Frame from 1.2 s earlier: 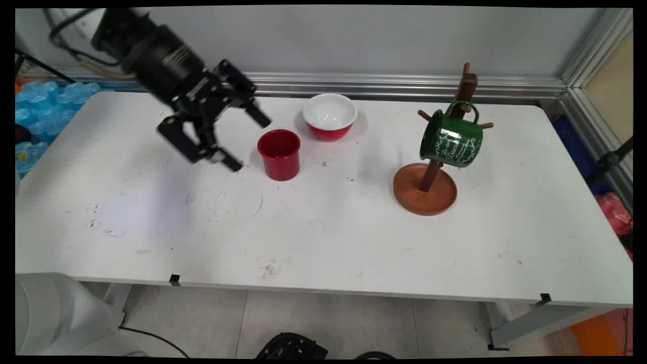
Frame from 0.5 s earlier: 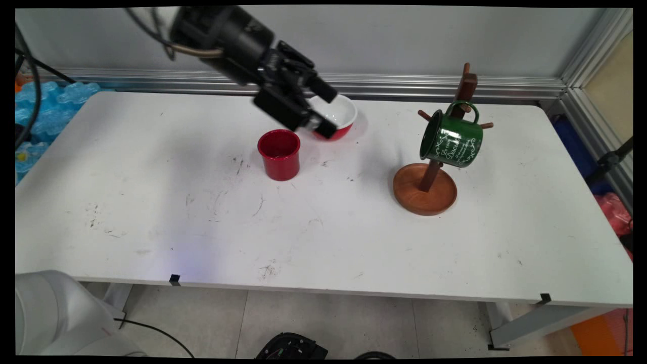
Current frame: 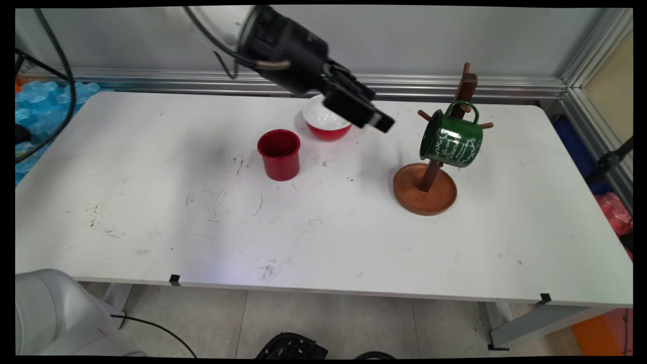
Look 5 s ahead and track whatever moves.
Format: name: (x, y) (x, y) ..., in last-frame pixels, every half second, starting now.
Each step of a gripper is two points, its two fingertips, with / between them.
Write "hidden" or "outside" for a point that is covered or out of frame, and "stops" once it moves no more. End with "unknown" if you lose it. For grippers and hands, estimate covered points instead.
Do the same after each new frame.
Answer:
green patterned mug: (452, 138) (452, 138) (452, 138) (452, 138) (454, 138) (453, 138) (455, 137) (461, 134) (440, 130) (404, 124) (374, 135)
black robot gripper: (389, 126)/(372, 99) (424, 138)/(405, 111) (457, 149)/(434, 122) (469, 158)/(445, 129) (473, 159)/(457, 140) (468, 157)/(460, 147) (470, 157)/(464, 149) (476, 156)/(470, 148) (453, 154)/(448, 145) (416, 150)/(412, 142) (385, 159)/(380, 151)

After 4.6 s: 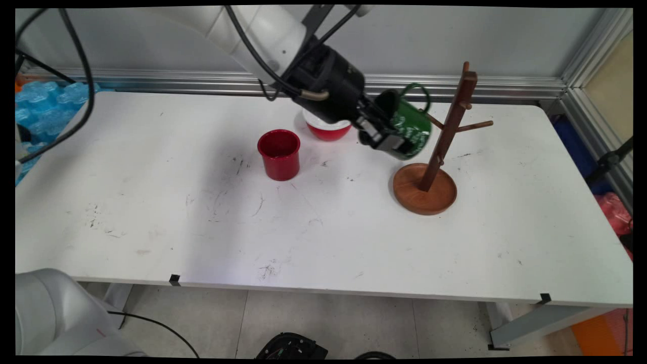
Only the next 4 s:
green patterned mug: (397, 123) (368, 138) (339, 153) (311, 168) (299, 181) (286, 195) (276, 207) (277, 210) (279, 213)
black robot gripper: (408, 150)/(404, 142) (379, 161)/(374, 154) (349, 173)/(344, 166) (321, 185)/(316, 179) (310, 198)/(305, 192) (299, 210)/(294, 204) (291, 223)/(285, 215) (295, 231)/(285, 216) (299, 240)/(284, 216)

